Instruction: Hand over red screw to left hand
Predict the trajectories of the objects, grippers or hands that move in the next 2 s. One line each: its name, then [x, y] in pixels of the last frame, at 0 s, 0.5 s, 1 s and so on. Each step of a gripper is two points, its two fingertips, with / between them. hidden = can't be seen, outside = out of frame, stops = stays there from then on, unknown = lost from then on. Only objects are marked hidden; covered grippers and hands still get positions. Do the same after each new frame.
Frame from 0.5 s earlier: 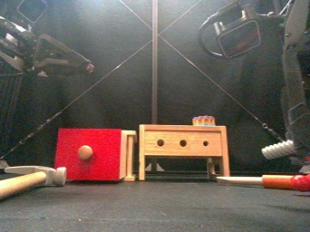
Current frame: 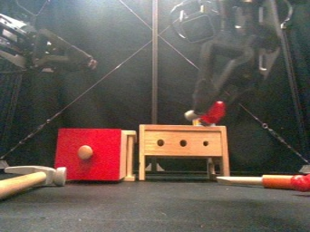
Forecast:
red screw with white thread: [207, 113] [177, 99] [146, 84] [142, 84] [144, 86]
left gripper: [93, 62]/[92, 66] [112, 70]/[111, 79] [131, 79]/[129, 92] [135, 81]/[136, 94] [136, 87]/[137, 94]
right gripper: [197, 116]/[206, 111] [166, 97]/[178, 102] [135, 77]/[150, 93] [129, 77]/[144, 94] [131, 80]/[145, 95]

